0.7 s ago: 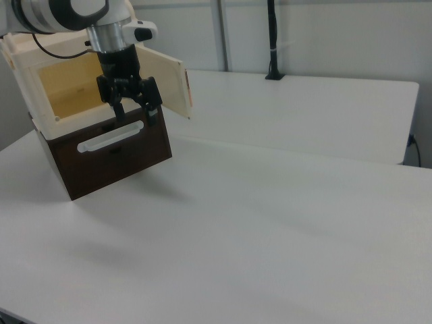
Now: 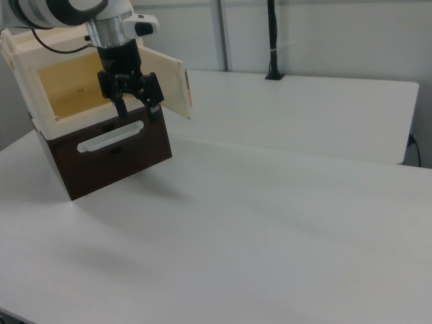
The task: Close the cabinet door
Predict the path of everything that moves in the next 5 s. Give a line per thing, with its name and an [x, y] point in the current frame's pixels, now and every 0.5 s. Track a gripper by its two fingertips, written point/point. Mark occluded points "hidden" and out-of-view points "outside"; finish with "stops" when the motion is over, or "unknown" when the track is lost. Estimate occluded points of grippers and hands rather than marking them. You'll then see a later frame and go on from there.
cream cabinet door with orange handle: [161, 80] [161, 80] [161, 80] [161, 80] [161, 80] [161, 80] [161, 80] [158, 81] [139, 90] [121, 88] [104, 84]
gripper: [155, 121]/[126, 117] [147, 125]/[136, 123] [142, 125]/[141, 125] [152, 120]/[151, 120] [195, 100]/[194, 100] [209, 79]/[209, 79] [192, 45]/[192, 45] [182, 55]/[182, 55] [160, 78]/[160, 78] [130, 76]/[130, 76] [79, 73]/[79, 73]

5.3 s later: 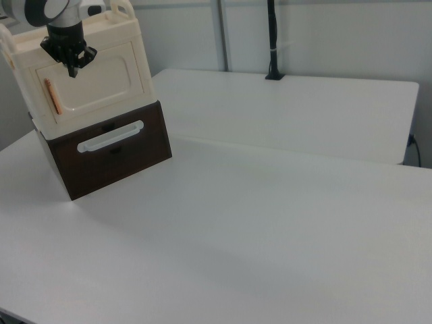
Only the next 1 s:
gripper: [75, 76]/[74, 76] [127, 116]/[127, 115] [155, 129]/[154, 129]

